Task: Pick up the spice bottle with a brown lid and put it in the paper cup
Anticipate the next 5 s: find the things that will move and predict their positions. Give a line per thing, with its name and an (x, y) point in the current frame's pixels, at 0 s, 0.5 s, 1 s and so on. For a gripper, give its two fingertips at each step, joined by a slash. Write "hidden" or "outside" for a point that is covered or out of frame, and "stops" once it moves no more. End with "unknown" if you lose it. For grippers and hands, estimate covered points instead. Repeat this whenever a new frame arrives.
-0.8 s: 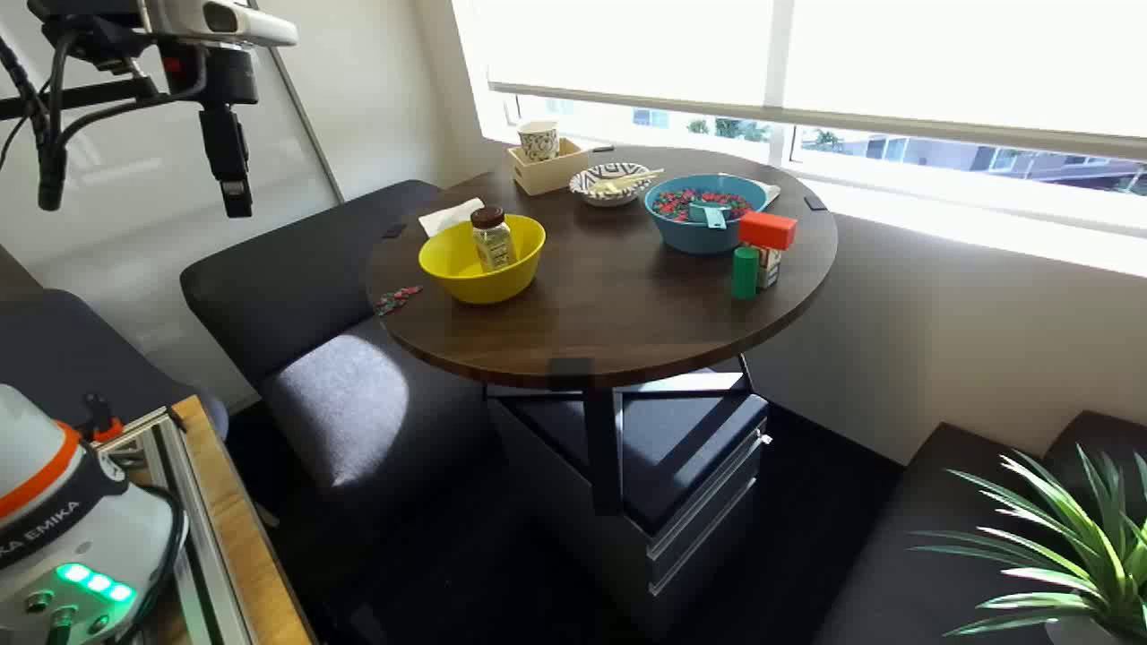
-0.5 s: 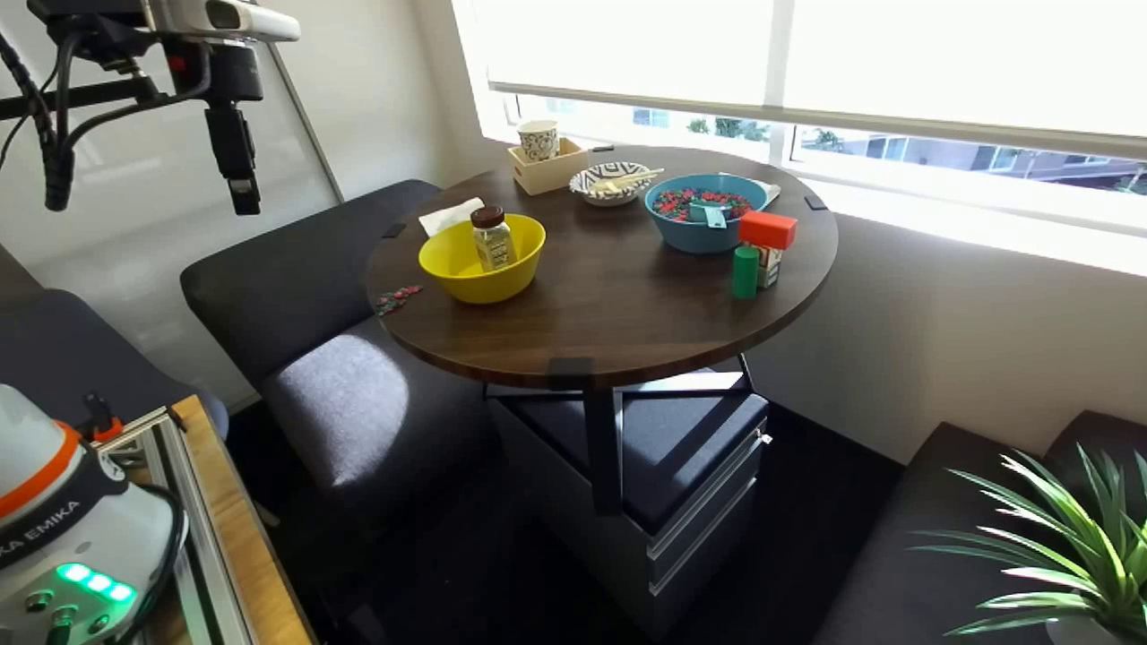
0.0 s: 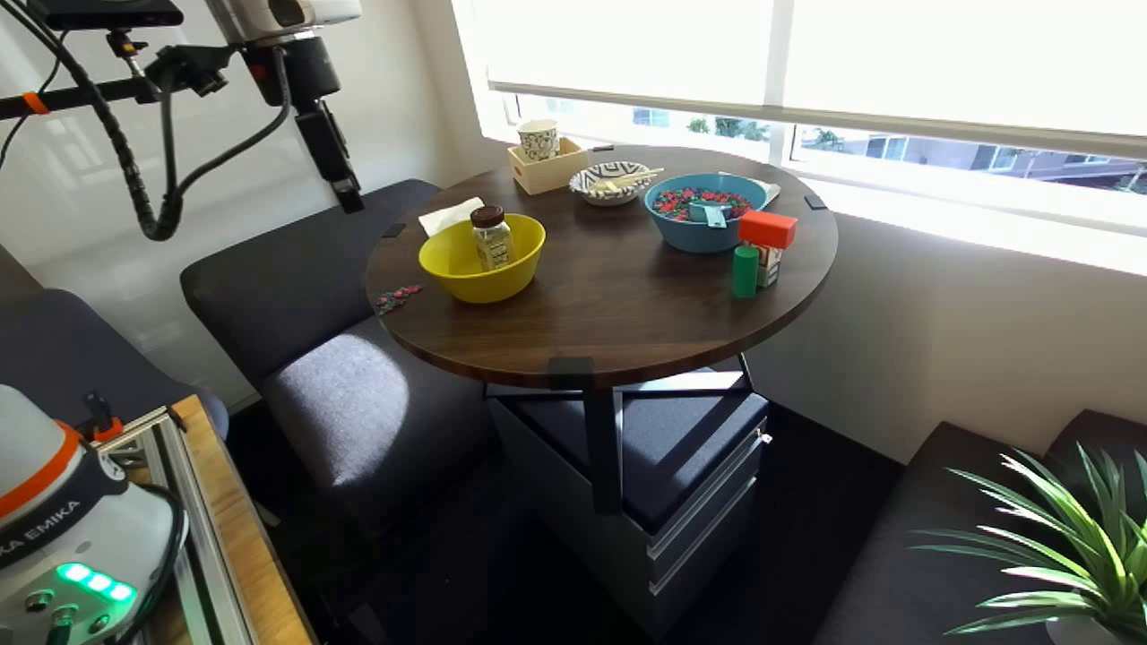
spice bottle with brown lid: (493, 242) (493, 242) (493, 242) (493, 242) (493, 242) (494, 243) (494, 238) (486, 185) (482, 144) (495, 123) (527, 72)
gripper: (358, 211)/(355, 194) (418, 221)/(410, 200) (467, 223)/(452, 201) (503, 232)/(483, 212) (508, 246)/(488, 225) (505, 253)/(489, 236) (497, 254)/(487, 242) (493, 191)/(479, 183) (483, 139)/(467, 134) (512, 120)/(494, 117) (562, 65)/(539, 70)

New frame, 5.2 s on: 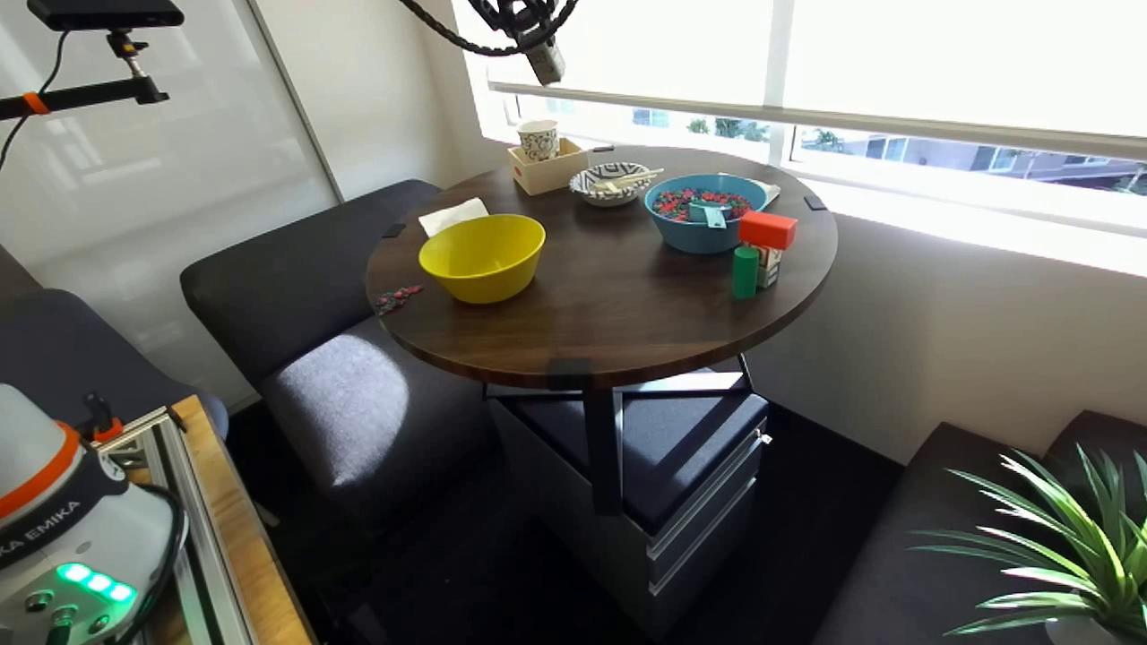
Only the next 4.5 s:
spice bottle with brown lid: (539, 52) (537, 55) (521, 76) (520, 84) (526, 93) (527, 103) (531, 121) (535, 136) stops
gripper: (553, 44)/(528, 51) (553, 44)/(529, 52) (529, 70)/(505, 77) (538, 78)/(515, 85) (540, 88)/(518, 94) (540, 97)/(517, 103) (543, 117)/(521, 123) (546, 121)/(517, 128) (552, 90)/(508, 104) unknown

